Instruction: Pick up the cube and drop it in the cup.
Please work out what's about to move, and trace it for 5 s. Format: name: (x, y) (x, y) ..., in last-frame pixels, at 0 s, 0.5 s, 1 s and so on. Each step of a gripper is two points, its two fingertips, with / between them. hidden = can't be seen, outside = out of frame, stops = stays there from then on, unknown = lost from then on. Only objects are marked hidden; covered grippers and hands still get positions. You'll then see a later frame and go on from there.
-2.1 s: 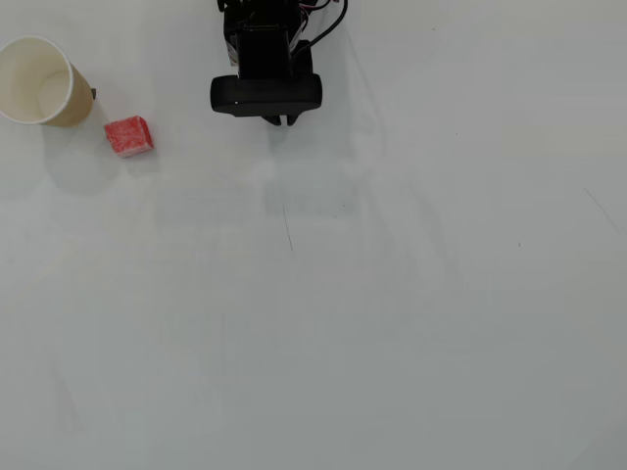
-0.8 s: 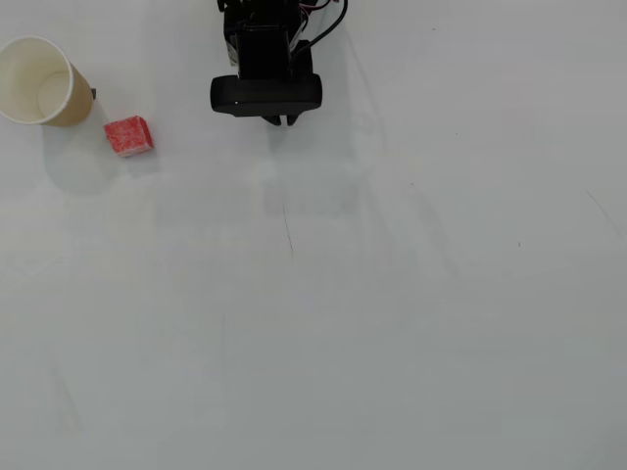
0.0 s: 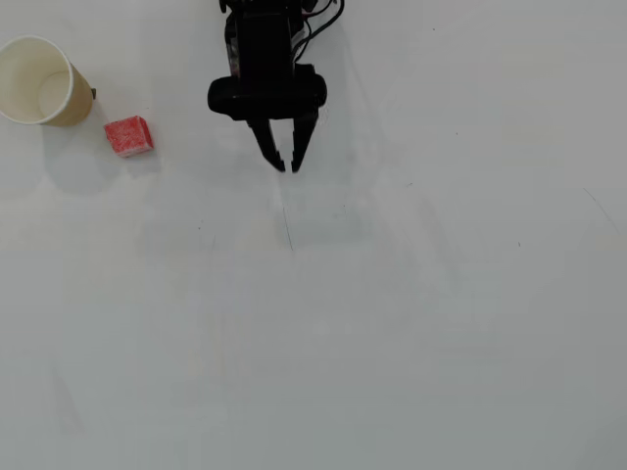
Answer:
gripper: (291, 173)/(289, 173) (291, 196)/(289, 196) (203, 192)/(201, 192) (137, 162)/(135, 161) (110, 142)/(108, 141) (114, 130)/(113, 129) (130, 136)/(128, 135) (134, 139)/(126, 133) (145, 135)/(115, 110) (151, 132)/(116, 103) (156, 126)/(99, 79)

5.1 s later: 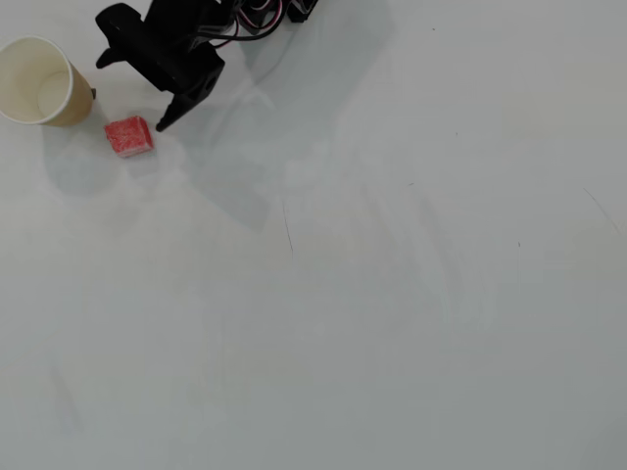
gripper: (159, 126)/(101, 80) (177, 132)/(116, 91) (182, 126)/(123, 85) (155, 141)/(95, 96) (137, 145)/(78, 98) (143, 160)/(81, 117) (166, 158)/(103, 119) (163, 156)/(101, 117) (170, 152)/(111, 114) (157, 164)/(97, 125) (147, 169)/(89, 128)

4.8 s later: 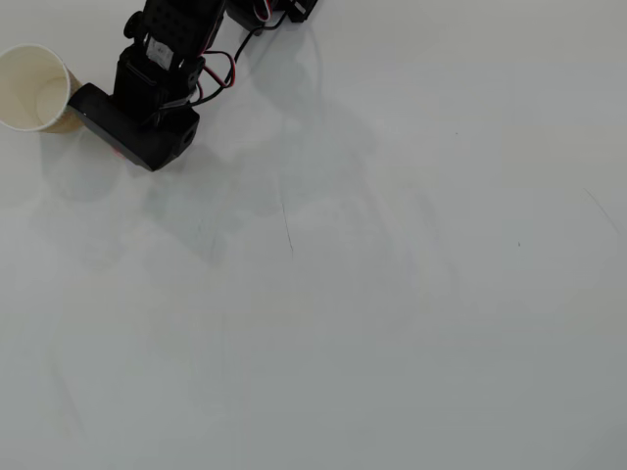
red cube: (129, 136) hidden hidden hidden hidden hidden (116, 160) (78, 150) (18, 98) (3, 60) (8, 44)
gripper: (150, 170)/(91, 130) (145, 165)/(88, 123) (139, 160)/(83, 116) (139, 160)/(83, 116) (138, 163)/(119, 147) (138, 162)/(124, 151) (124, 191)/(108, 180) (71, 182)/(52, 168) outside outside outside

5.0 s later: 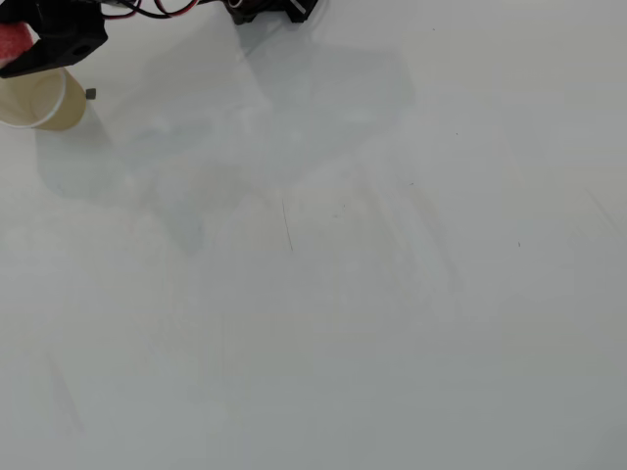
red cube: (8, 44) (23, 57) (11, 62) (23, 72) (28, 74) (25, 71) (38, 93) (41, 99) stops
gripper: outside (11, 82)/outside outside (12, 98)/(0, 80) (19, 100)/(7, 82) (19, 100)/outside (21, 98)/outside (20, 99)/outside (5, 107)/(4, 106) (87, 177)/(87, 177) (233, 197)/(233, 197)

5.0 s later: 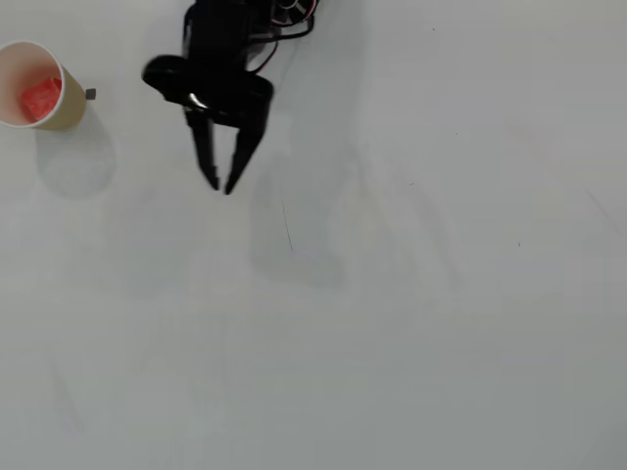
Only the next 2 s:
gripper: (224, 199)/(224, 199) (289, 168)/(289, 168) (301, 130)/(301, 131) (299, 118)/(299, 118) (299, 118)/(299, 118)

